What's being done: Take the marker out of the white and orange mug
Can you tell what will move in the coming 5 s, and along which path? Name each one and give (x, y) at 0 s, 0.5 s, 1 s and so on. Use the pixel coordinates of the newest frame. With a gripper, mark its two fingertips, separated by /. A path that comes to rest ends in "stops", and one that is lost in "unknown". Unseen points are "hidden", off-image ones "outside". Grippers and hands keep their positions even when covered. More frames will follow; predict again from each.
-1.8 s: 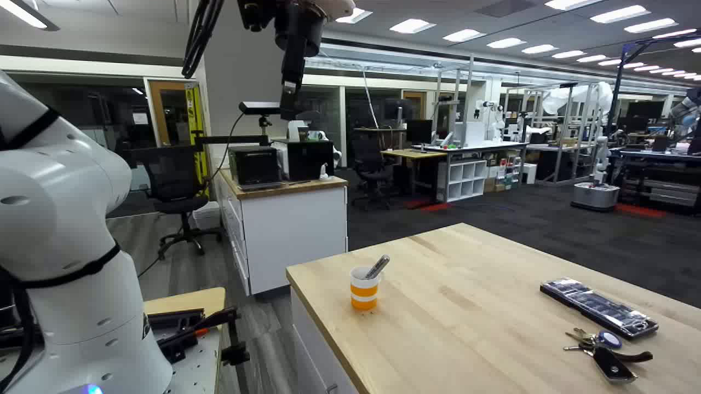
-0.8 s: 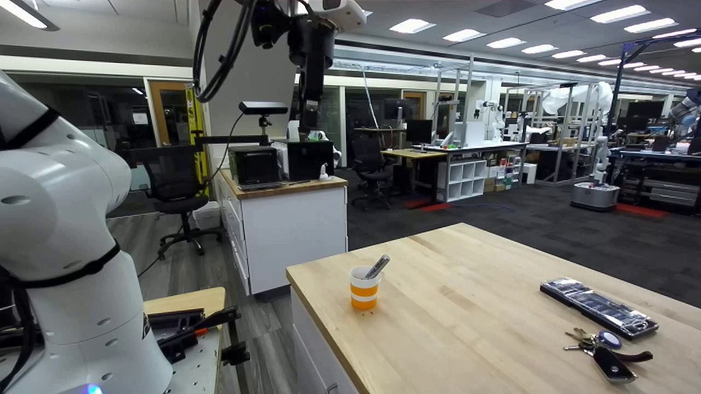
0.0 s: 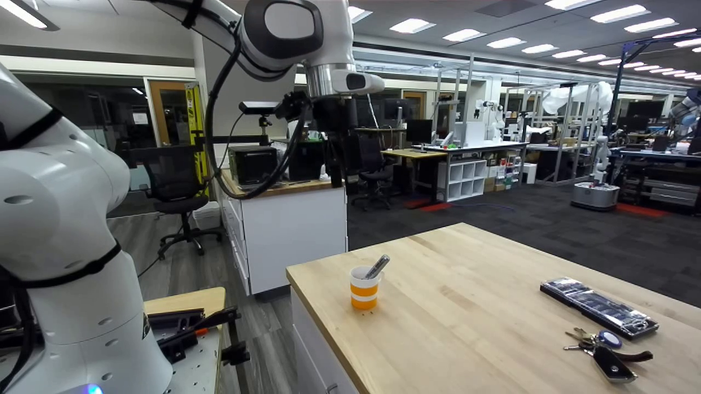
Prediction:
gripper: (353, 195)/(339, 187) (354, 201)/(339, 193) (366, 217)/(350, 207) (378, 238)/(360, 225) (395, 242)/(376, 228) (402, 252)/(382, 235) (399, 259)/(379, 241) (392, 261)/(373, 242) (390, 263)/(370, 245) (387, 270)/(367, 251) (390, 271)/(369, 253)

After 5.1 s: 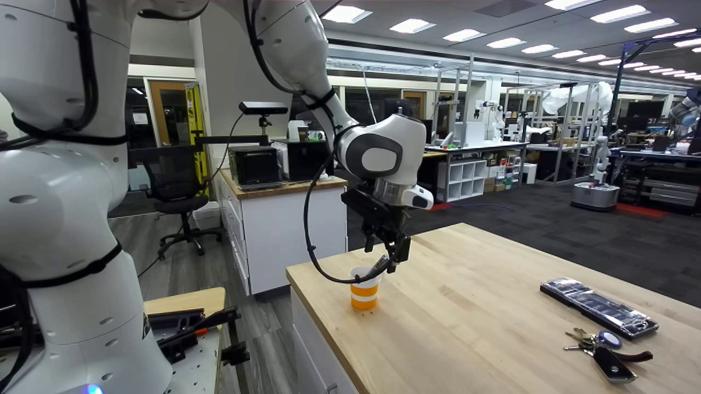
grey marker with black cap: (370, 277) (370, 277) (370, 277) (370, 277) (370, 277) (370, 277) (370, 273) (374, 253) (391, 240) (403, 244) (406, 275)
gripper: (390, 271)/(369, 253) (396, 268)/(374, 249) (397, 268)/(375, 250) (396, 271)/(374, 253) (391, 272)/(377, 259) (390, 267)/(384, 262) (388, 265)/(383, 260) (392, 237)/(386, 233) (411, 213)/(404, 210) (425, 225)/(418, 222) (428, 257)/(420, 253)

